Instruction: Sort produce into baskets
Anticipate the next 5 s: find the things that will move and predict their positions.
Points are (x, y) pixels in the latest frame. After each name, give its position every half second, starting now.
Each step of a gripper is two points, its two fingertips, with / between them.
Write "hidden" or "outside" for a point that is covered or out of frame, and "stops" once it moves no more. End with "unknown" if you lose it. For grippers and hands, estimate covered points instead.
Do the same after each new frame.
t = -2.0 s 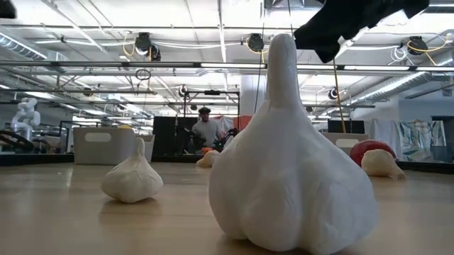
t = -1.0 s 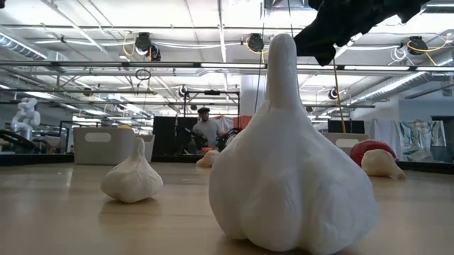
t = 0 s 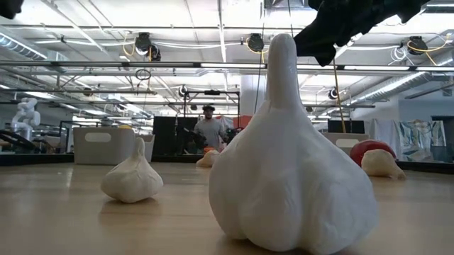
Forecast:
robot's right gripper: (289, 46)/(287, 53) (289, 46)/(287, 53) (289, 46)/(287, 53) (289, 46)/(287, 53) (289, 46)/(287, 53) (289, 46)/(287, 53) (289, 46)/(287, 53) (289, 46)/(287, 53) (264, 22)/(261, 32) (160, 5)/(160, 16) outside/(33, 0)

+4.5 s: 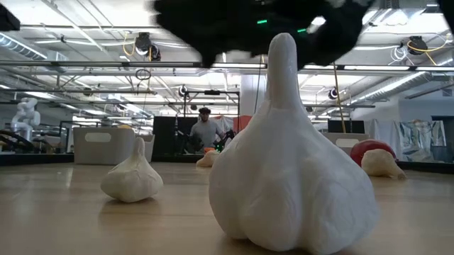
robot's left gripper: outside outside outside outside outside (61, 77)/(35, 65) (139, 56)/(131, 63) (153, 10)/outside outside outside outside
robot's right gripper: (160, 5)/(160, 16) outside/(33, 0) outside outside (42, 72)/(42, 72) (258, 71)/(258, 71) outside outside outside outside outside

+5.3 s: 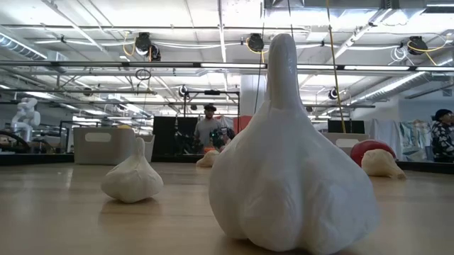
round red fruit: hidden hidden hidden (296, 108) (137, 43) (60, 6) hidden hidden (1, 60) (1, 68) (1, 70)
robot's left gripper: outside outside outside (165, 19)/(153, 13) (148, 44)/(146, 40) (131, 63)/(138, 64) (131, 67)/(140, 68) (130, 76)/(139, 77) (125, 79)/(133, 81) stops
robot's right gripper: outside outside outside (375, 141)/(365, 156) outside/(122, 20) outside outside outside outside outside outside/(6, 68)

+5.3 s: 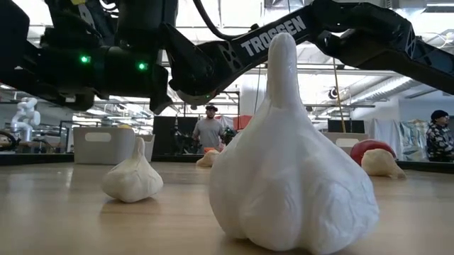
red tomato with green stem: (373, 155) (373, 155) (373, 155) (373, 155) (373, 155) (373, 155) (373, 155) (375, 155) (383, 157) (380, 155) (348, 135)
robot's left gripper: (125, 79)/(133, 80) (118, 83)/(125, 84) (118, 90)/(124, 90) (128, 97)/(132, 91) (172, 77)/(169, 56) (198, 96)/(196, 76) (200, 96)/(198, 77) (200, 96)/(198, 78) (200, 96)/(198, 80) (200, 96)/(198, 80) (181, 94)/(177, 78)
robot's right gripper: outside/(3, 69) outside/(3, 44) (179, 45)/(181, 64) (289, 51)/(278, 65) (360, 68)/(359, 85) (383, 126)/(405, 126) (349, 121)/(373, 121) (348, 143)/(377, 145) (357, 161)/(388, 164) (360, 163)/(387, 166) (337, 146)/(358, 152)

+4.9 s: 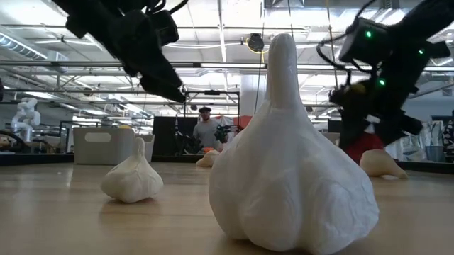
red tomato with green stem: (362, 149) (290, 75) (162, 58) (21, 42) (2, 69) (5, 75) (7, 81) (11, 92) (11, 103) (9, 140) (12, 145)
robot's left gripper: (186, 100)/(181, 84) (168, 62)/(165, 41) (148, 70)/(147, 56) (143, 76)/(143, 62) (146, 84)/(148, 72) (149, 84)/(151, 70) (150, 83)/(153, 70) (150, 84)/(152, 70) (150, 84)/(152, 70) (146, 86)/(149, 72) (147, 85)/(149, 71)
robot's right gripper: (346, 154)/(368, 159) (274, 69)/(284, 94) (141, 27)/(158, 61) outside/(21, 45) outside outside outside/(0, 64) outside outside/(2, 66) outside/(4, 70) (25, 44)/(58, 62)

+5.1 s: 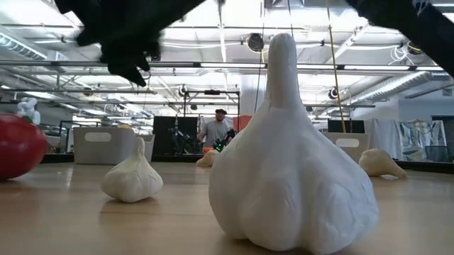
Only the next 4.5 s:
robot's left gripper: (146, 86)/(149, 70) (130, 86)/(130, 63) (103, 57)/(84, 6) (74, 67)/(24, 18) (56, 98)/outside (43, 120)/outside (33, 135)/outside (24, 156)/outside (19, 157)/outside (21, 156)/outside
robot's right gripper: (71, 41)/(93, 59) (258, 78)/(252, 93) (306, 46)/(273, 65) outside outside outside outside stops

